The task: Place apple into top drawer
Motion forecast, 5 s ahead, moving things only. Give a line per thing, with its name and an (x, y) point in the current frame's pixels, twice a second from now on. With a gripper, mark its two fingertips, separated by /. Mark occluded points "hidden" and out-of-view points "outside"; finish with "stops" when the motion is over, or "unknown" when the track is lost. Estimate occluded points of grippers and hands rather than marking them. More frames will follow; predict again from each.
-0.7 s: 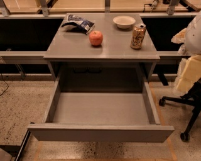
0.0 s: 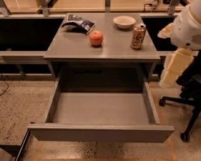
robot gripper: (164, 85)/(159, 36) (153, 82)/(151, 34) (142, 78)/(143, 33) (131, 73)/(137, 32) (124, 64)/(135, 29) (116, 60)/(128, 29) (112, 58)/(125, 30) (108, 56)/(122, 30) (100, 52)/(116, 30) (94, 49)/(110, 31) (90, 48)/(104, 32)

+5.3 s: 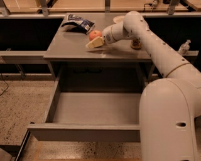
red apple: (96, 38) (95, 38) (93, 38) (94, 41) (99, 54) (102, 63) (101, 62) (100, 72) (99, 82) (99, 92) (98, 97)
robot gripper: (87, 47)/(101, 32) (87, 46)/(98, 33) (87, 46)/(95, 33) (88, 49)/(95, 36) (94, 63)/(100, 47) (98, 73)/(103, 56) (97, 72)/(102, 55) (96, 82)/(100, 65) (95, 92)/(99, 75) (95, 102)/(98, 85) (94, 107)/(97, 89)

